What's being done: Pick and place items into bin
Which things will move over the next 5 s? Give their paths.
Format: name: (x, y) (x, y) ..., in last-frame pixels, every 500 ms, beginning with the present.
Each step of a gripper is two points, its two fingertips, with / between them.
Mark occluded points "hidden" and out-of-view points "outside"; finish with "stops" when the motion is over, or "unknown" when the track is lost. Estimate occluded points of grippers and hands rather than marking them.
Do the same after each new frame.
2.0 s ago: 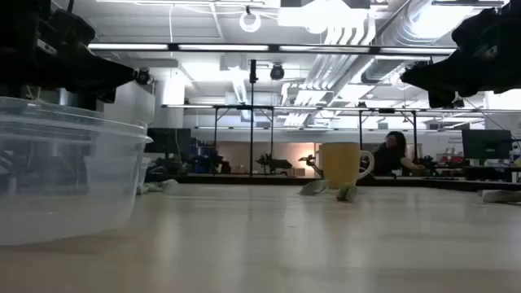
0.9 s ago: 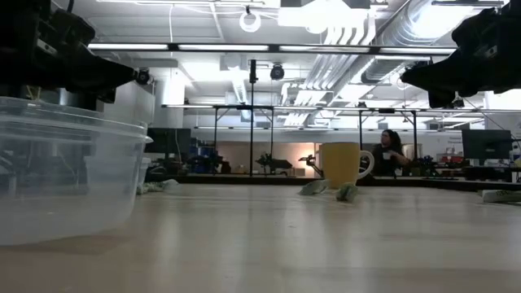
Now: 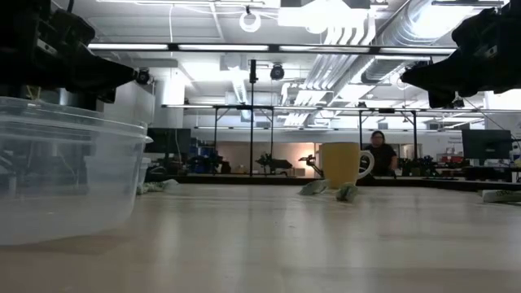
robot's left gripper: (136, 77)/(130, 73) (136, 77)/(130, 73) (136, 77)/(130, 73) (136, 77)/(130, 73) (136, 77)/(130, 72) (140, 79)/(136, 75) (141, 82)/(138, 79) stops
robot's right gripper: (403, 79)/(403, 79) (403, 79)/(403, 79) (403, 79)/(403, 79) (403, 79)/(403, 79) (401, 70)/(401, 70) (387, 68)/(385, 76) (381, 109)/(374, 117) (490, 164)/(483, 167) (489, 168)/(478, 166) (505, 191)/(489, 185) (511, 204)/(500, 198)

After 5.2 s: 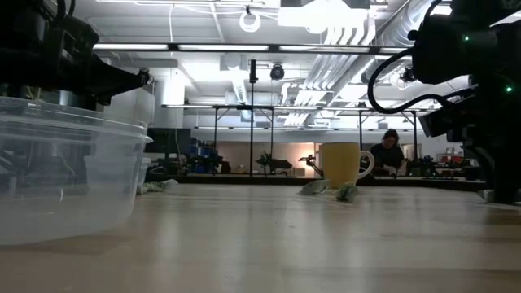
long green-grey pouch: (502, 196) (403, 162) (312, 120) (235, 69) (221, 51) (217, 48) (218, 51) (218, 52) (207, 55) (162, 93) hidden
robot's left gripper: (142, 84)/(139, 81) (142, 84)/(139, 81) (143, 74)/(140, 70) (155, 72)/(142, 56) (181, 62)/(170, 44) (228, 72)/(222, 60) (232, 66)/(225, 54) (231, 67)/(229, 63) (224, 64)/(224, 62) (160, 111)/(160, 110) (118, 144)/(120, 143)
robot's right gripper: (505, 202)/(501, 200) (451, 197)/(450, 197) (277, 94)/(277, 94) (232, 60)/(232, 60) (215, 40)/(215, 40) (215, 40)/(215, 41) (215, 44)/(215, 45) (215, 46)/(215, 46) (215, 39)/(218, 43) (226, 64)/(235, 69) (229, 73)/(238, 77)

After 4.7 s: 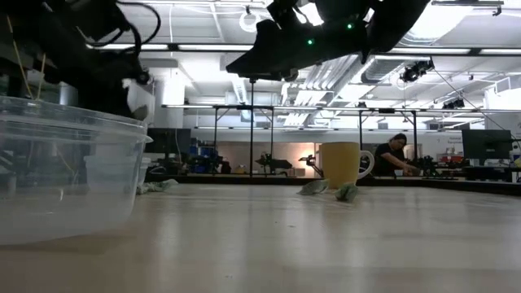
pale green pouch: (164, 186) (164, 186) (164, 186) (164, 186) (164, 186) (164, 186) (164, 186) (164, 186) (164, 184) (167, 170) (152, 159)
robot's left gripper: (137, 132)/(138, 131) (120, 143)/(124, 140) (164, 116)/(165, 109) (171, 168)/(173, 166) (174, 171)/(172, 172) (184, 162)/(180, 163) (179, 171)/(171, 180) (169, 180)/(160, 188) (168, 188)/(162, 192) (182, 166)/(181, 167) (145, 142)/(143, 144)
robot's right gripper: (228, 69)/(237, 73) (229, 73)/(238, 77) (232, 83)/(240, 85) (232, 85)/(240, 87) (233, 86)/(240, 88) (235, 92)/(242, 93) (236, 94)/(242, 94) (237, 96)/(243, 96) stops

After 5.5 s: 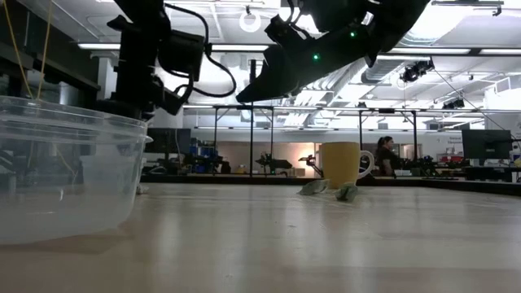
crumpled green-grey pouch: (137, 189) (137, 189) (137, 189) (137, 189) (137, 189) (139, 188) (153, 142) (132, 135) hidden hidden hidden
robot's left gripper: (131, 148)/(125, 153) (151, 150)/(140, 157) (166, 148)/(153, 147) (151, 177)/(132, 179) (149, 189)/(128, 195) (144, 191)/(139, 193) (165, 140)/(163, 141) (132, 134)/(130, 135) (135, 132)/(130, 140) (190, 107)/(184, 104) (186, 109)/(179, 106)
robot's right gripper: (238, 99)/(244, 99) (238, 98)/(244, 99) (240, 100)/(246, 99) (240, 100)/(246, 100) (240, 100)/(246, 100) (240, 100)/(246, 100) (240, 100)/(246, 100) (240, 100)/(246, 100) (244, 106)/(251, 106) (286, 140)/(286, 136) (314, 176)/(305, 168)

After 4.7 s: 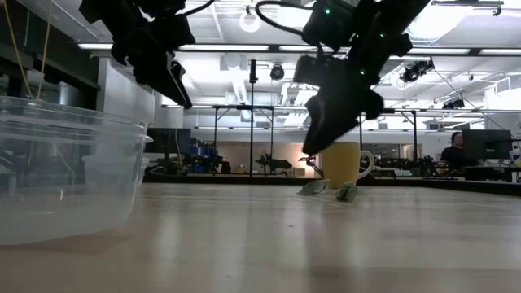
olive green pouch: (312, 188) (310, 188) (309, 189) (289, 169) (256, 135) (223, 100) (214, 83) (216, 87) (217, 89) (186, 114) hidden
robot's left gripper: (189, 107)/(182, 104) (185, 110)/(177, 108) (183, 111)/(176, 109) (180, 113)/(173, 111) (180, 113)/(173, 111) (181, 112)/(172, 110) (211, 98)/(201, 97) (219, 99)/(211, 99) (216, 98)/(214, 98) (180, 119)/(179, 120) (112, 137)/(111, 138)
robot's right gripper: (309, 155)/(304, 153) (314, 182)/(307, 172) (312, 184)/(306, 177) (308, 194)/(303, 186) (304, 189)/(303, 189) (225, 109)/(225, 109) (217, 78)/(217, 78) (218, 81)/(218, 81) (219, 85)/(219, 85) (225, 101)/(227, 100) (225, 104)/(229, 103)

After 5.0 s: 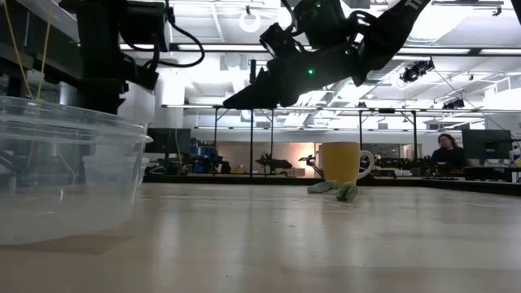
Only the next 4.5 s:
flat grey-green pouch: (322, 187) (322, 187) (322, 187) (322, 187) (320, 187) (317, 186) (270, 145) (236, 102) (237, 102) (236, 98)
robot's left gripper: (112, 137)/(111, 138) (131, 134)/(129, 138) (189, 112)/(180, 109) (184, 115)/(175, 113) (183, 115)/(175, 113) (182, 116)/(174, 113) (205, 96)/(189, 91) (235, 108)/(218, 110) (240, 106)/(230, 109) (234, 104)/(232, 105)
robot's right gripper: (225, 104)/(229, 103) (238, 124)/(244, 121) (321, 184)/(318, 176) (328, 186)/(324, 181) (328, 186)/(326, 183) (329, 193)/(329, 192) (264, 152)/(264, 152) (241, 116)/(241, 116) (242, 117)/(242, 117) (246, 123)/(245, 123)

